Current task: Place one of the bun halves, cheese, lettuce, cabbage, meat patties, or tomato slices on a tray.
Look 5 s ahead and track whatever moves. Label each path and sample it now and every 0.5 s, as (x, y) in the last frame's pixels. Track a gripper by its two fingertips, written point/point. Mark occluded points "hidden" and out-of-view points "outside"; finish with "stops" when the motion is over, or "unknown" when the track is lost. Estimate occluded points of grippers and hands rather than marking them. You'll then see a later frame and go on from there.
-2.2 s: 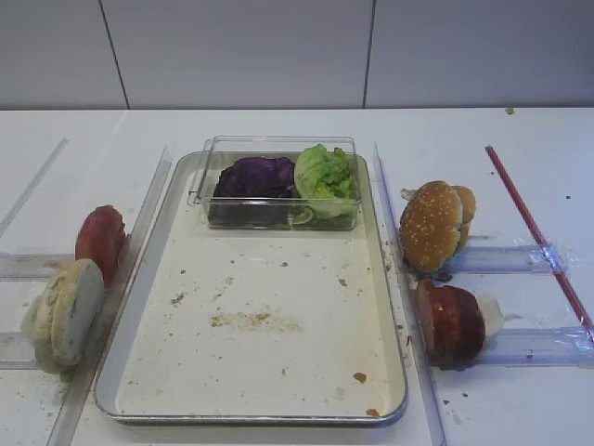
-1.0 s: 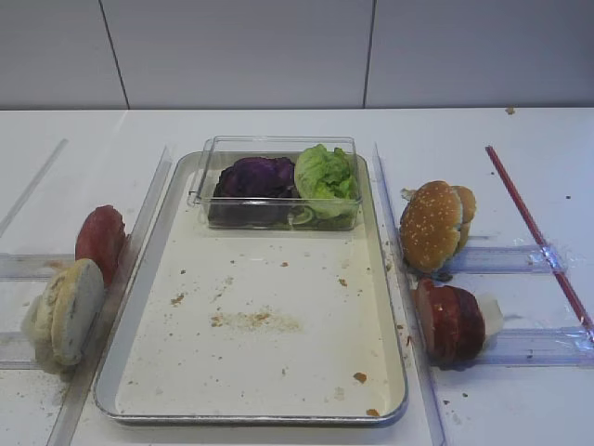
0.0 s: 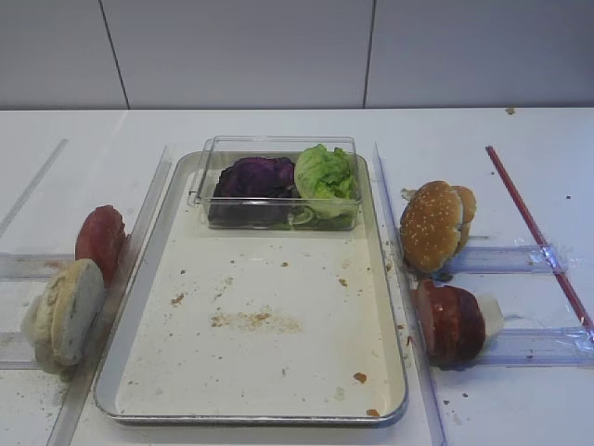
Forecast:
pale bun bottom half: (77, 311) (77, 311) (77, 311) (77, 311) (77, 311) (78, 311) (81, 310) (82, 308) (83, 305) (84, 300) (83, 292)
robot's left gripper: outside outside outside outside (35, 281)/(91, 285) (63, 304)/(112, 308) (84, 291)/(119, 293) (72, 290)/(105, 292) (82, 297)/(94, 298) (87, 297)/(92, 297) (84, 285)/(89, 285)

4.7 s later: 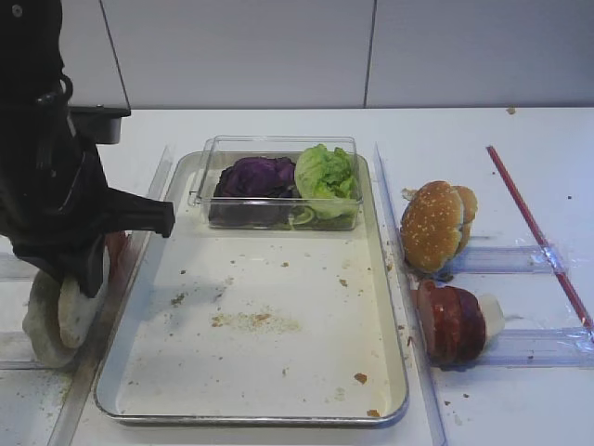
pale bun bottom half: (84, 295) (83, 289) (84, 284) (116, 268) (177, 263) (235, 267) (256, 289) (266, 302) (261, 302) (250, 309) (245, 315)
robot's left gripper: (85, 289)/(91, 290) (85, 285)/(90, 285) (82, 278)/(87, 277) (107, 246)/(112, 245) (177, 258)/(181, 257) (236, 259)/(240, 258) (263, 296)/(266, 296) (264, 299)/(267, 298) (254, 298)/(266, 295) (230, 306)/(262, 300) (207, 294)/(244, 288)

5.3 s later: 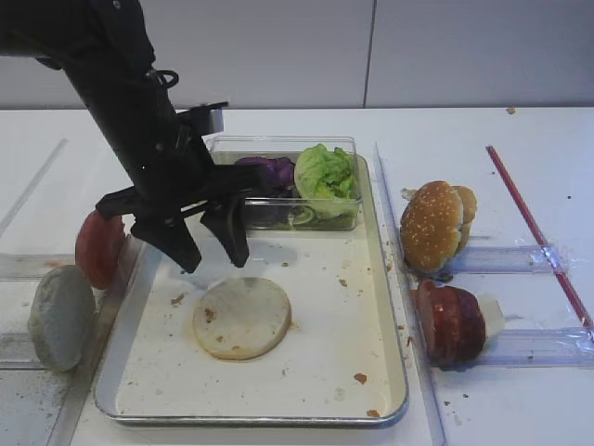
robot's left gripper: (203, 268)/(240, 264) (182, 227)/(221, 224) (124, 181)/(165, 182) outside/(45, 175) outside outside outside stops

